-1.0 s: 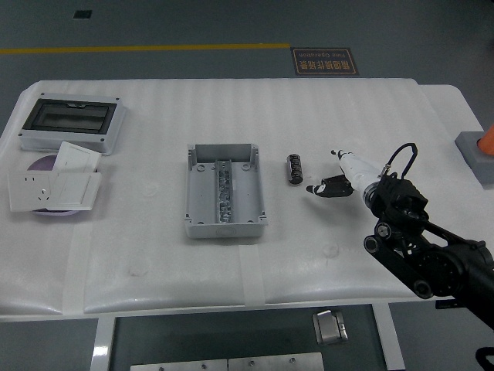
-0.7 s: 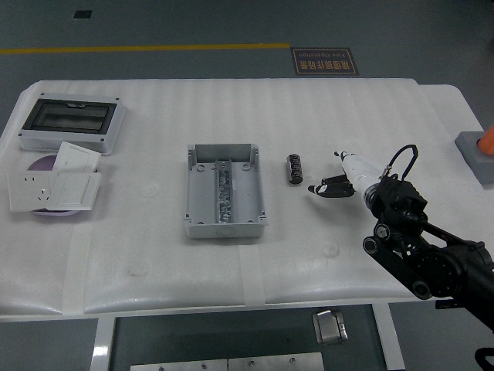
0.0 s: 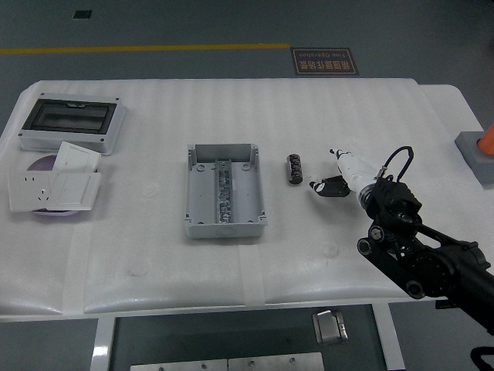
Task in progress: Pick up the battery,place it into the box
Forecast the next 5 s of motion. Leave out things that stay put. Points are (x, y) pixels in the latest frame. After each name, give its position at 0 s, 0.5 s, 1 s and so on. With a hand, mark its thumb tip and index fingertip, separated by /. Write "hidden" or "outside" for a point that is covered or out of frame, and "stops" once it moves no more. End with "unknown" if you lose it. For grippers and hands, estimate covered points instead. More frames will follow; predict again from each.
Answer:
short black cylindrical battery: hidden hidden hidden hidden hidden hidden hidden (299, 153) (217, 167) (203, 202) (207, 207)
white and black robot hand: (310, 184)/(330, 151) (312, 182)/(330, 149) (314, 182)/(326, 149) (319, 180)/(323, 152) (322, 177)/(320, 158) (321, 174)/(318, 159) (318, 169)/(315, 156) (291, 144)/(282, 133) (212, 159)/(195, 147) (200, 179)/(192, 143) (230, 180)/(231, 134)

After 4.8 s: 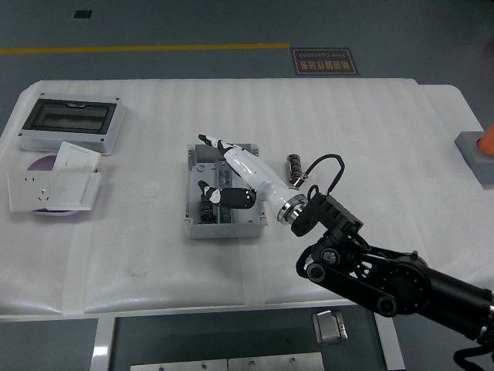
long black cylindrical battery: (294, 169) (294, 169) (294, 169) (294, 169) (294, 169) (296, 167) (288, 153) (237, 144) (229, 177) (225, 196) (225, 196)
white and black robot hand: (199, 182)/(199, 136) (276, 176)/(278, 130) (295, 188)/(295, 145) (291, 187)/(290, 144) (286, 185)/(285, 144) (295, 180)/(291, 151) (287, 169)/(283, 137) (234, 162)/(232, 123) (232, 169)/(237, 119) (268, 153)/(287, 99) (352, 109)/(388, 66)

